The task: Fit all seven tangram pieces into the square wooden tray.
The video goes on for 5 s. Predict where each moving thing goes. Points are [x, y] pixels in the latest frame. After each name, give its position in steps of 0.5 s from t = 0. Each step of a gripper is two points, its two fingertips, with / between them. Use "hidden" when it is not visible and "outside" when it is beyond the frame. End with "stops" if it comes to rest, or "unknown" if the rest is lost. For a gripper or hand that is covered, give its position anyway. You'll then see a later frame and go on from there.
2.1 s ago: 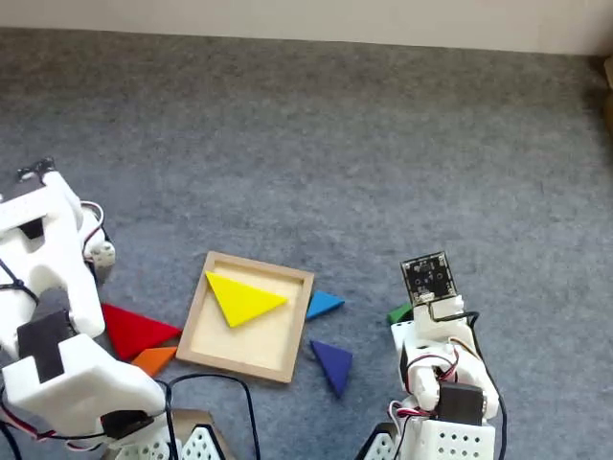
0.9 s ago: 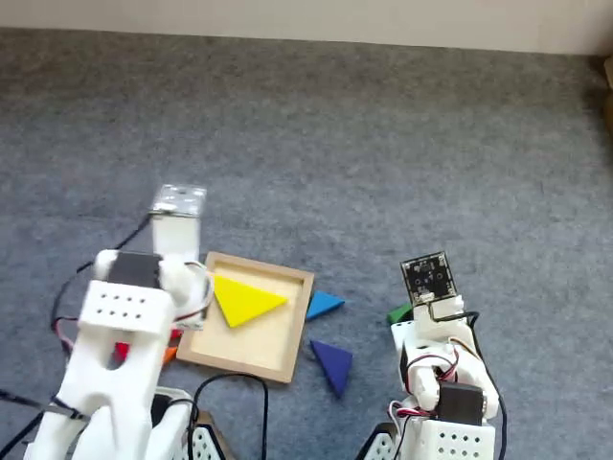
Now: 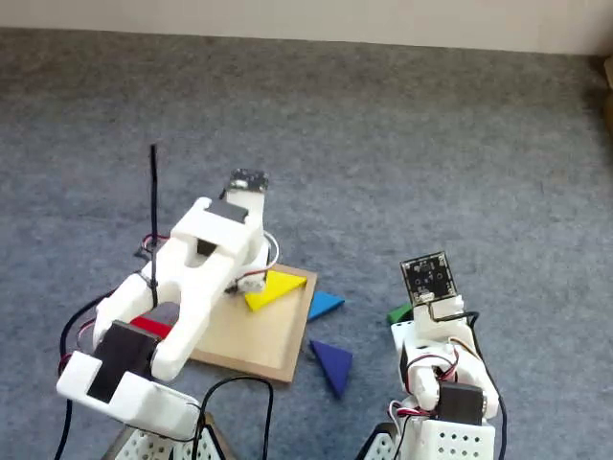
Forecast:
yellow triangle: [261, 284] [262, 285] hidden hidden hidden [241, 252] stops
square wooden tray: [249, 316] [250, 316] [249, 314] [250, 307] [251, 296] [252, 286] stops
left gripper: [236, 286]/[244, 287] [257, 290]/[265, 292] [269, 299]/[278, 301] [250, 294]/[259, 297] [209, 282]/[218, 283] [169, 270]/[178, 269] [133, 310]/[143, 308] [128, 329]/[137, 327] [123, 329]/[132, 327] stops
right gripper: [434, 364]/[425, 366] [434, 364]/[425, 366] [434, 364]/[425, 366] [434, 364]/[425, 366] [434, 364]/[426, 366] [435, 364]/[426, 366] [445, 359]/[436, 361] [447, 340]/[435, 343] [436, 309]/[417, 314] [437, 282]/[408, 286] [436, 276]/[407, 282]

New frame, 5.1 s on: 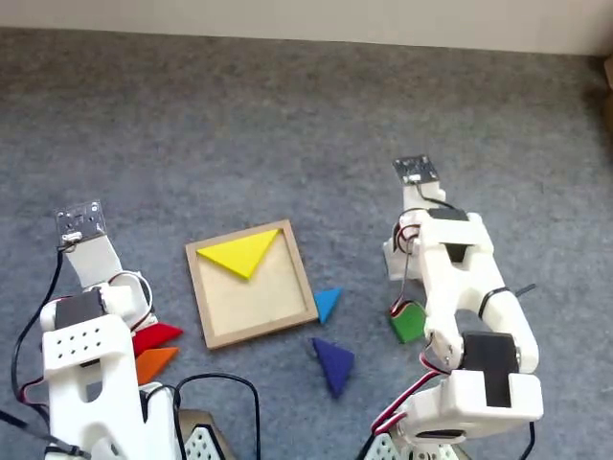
left gripper: [122, 329]/[130, 326] [122, 329]/[130, 326] [122, 329]/[130, 326] [122, 329]/[130, 326] [122, 329]/[130, 326] [109, 332]/[117, 328] [99, 333]/[106, 328] stops
right gripper: [436, 276]/[407, 282] [438, 274]/[416, 279] [439, 274]/[419, 279] [439, 273]/[420, 278] [404, 264]/[386, 269] [321, 278]/[305, 288] [280, 295]/[265, 308] [276, 295]/[262, 308] [273, 295]/[258, 306] [270, 294]/[254, 304] [268, 295]/[251, 301]

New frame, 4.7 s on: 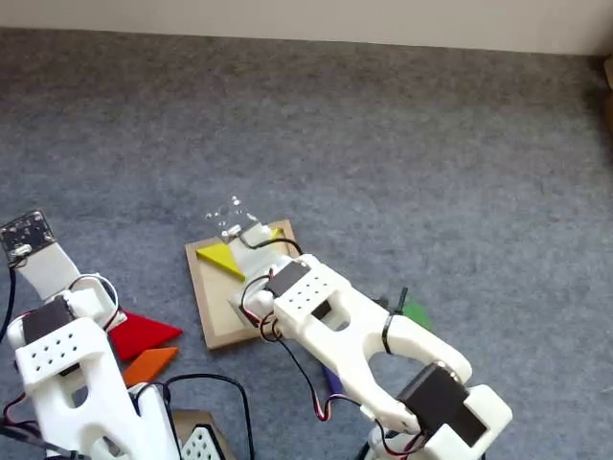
small tan triangle: hidden hidden hidden [249, 296] hidden hidden hidden hidden hidden [249, 310] [244, 316]
right gripper: [269, 294]/[253, 304] [268, 296]/[249, 299] [267, 299]/[244, 294] [273, 297]/[248, 291] [277, 299]/[251, 297] [276, 306]/[250, 308] [275, 312]/[249, 319] [276, 315]/[251, 320] [275, 313]/[250, 316] [283, 308]/[258, 311] [292, 310]/[267, 314]

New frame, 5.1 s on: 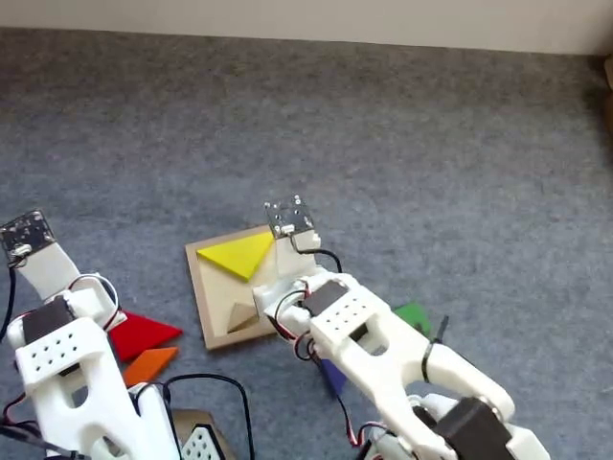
small tan triangle: [242, 318] [241, 318] [240, 317] hidden hidden hidden [272, 269] hidden hidden hidden hidden
right gripper: [293, 310]/[269, 315] [284, 320]/[259, 326] [274, 329]/[249, 336] [271, 321]/[246, 329] [272, 313]/[247, 320] [284, 299]/[260, 307] [297, 286]/[273, 293] [297, 284]/[273, 290] [293, 284]/[269, 290] [294, 286]/[270, 292] [304, 290]/[280, 297]

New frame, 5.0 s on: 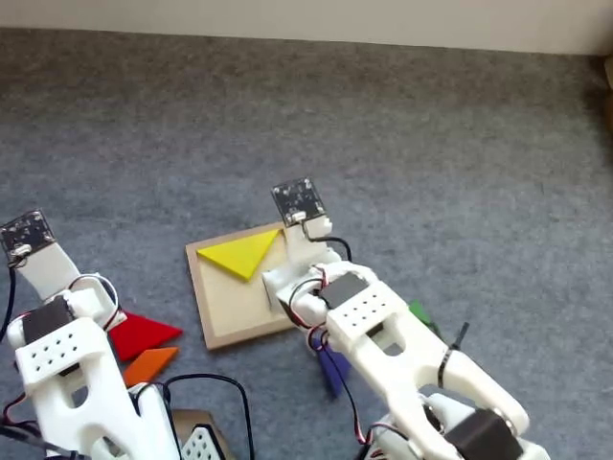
small tan triangle: hidden [274, 272] [273, 270] hidden hidden [282, 249] stops
left gripper: [98, 332]/[105, 327] [98, 332]/[105, 327] [98, 332]/[105, 327] [98, 332]/[105, 327] [98, 332]/[105, 327] [97, 332]/[106, 327] [97, 332]/[107, 327] [97, 332]/[133, 323] [98, 333]/[148, 324] [101, 335]/[143, 329] [69, 335]/[120, 323]
right gripper: [304, 290]/[280, 297] [304, 275]/[281, 281] [302, 260]/[280, 264] [302, 283]/[279, 288] [305, 272]/[282, 277] [310, 264]/[288, 269] [320, 260]/[298, 264] [331, 257]/[309, 261] stops

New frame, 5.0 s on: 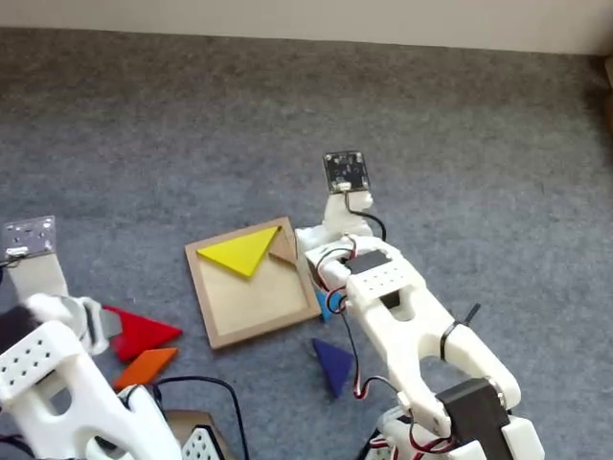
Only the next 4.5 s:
large red triangle: [134, 331] [134, 331] [134, 330] [133, 329] [131, 327] [130, 325] [117, 307] [96, 276] hidden hidden
orange parallelogram: [146, 367] [146, 367] [146, 367] [146, 367] [146, 367] [146, 367] hidden hidden hidden [140, 307]
left gripper: [69, 335]/[120, 323] [65, 335]/[121, 351] [112, 328]/[168, 356] [116, 321]/[175, 335] [111, 312]/[172, 323] [108, 325]/[165, 350] [97, 328]/[140, 349] [79, 315]/[105, 315] [89, 306]/[111, 310] [126, 298]/[148, 308]
right gripper: [335, 256]/[313, 260] [335, 256]/[313, 260] [335, 256]/[313, 260] [335, 257]/[313, 261] [335, 258]/[313, 262] [335, 258]/[313, 262] [335, 258]/[313, 262] [335, 258]/[313, 262] [344, 257]/[322, 259] [367, 256]/[345, 255]

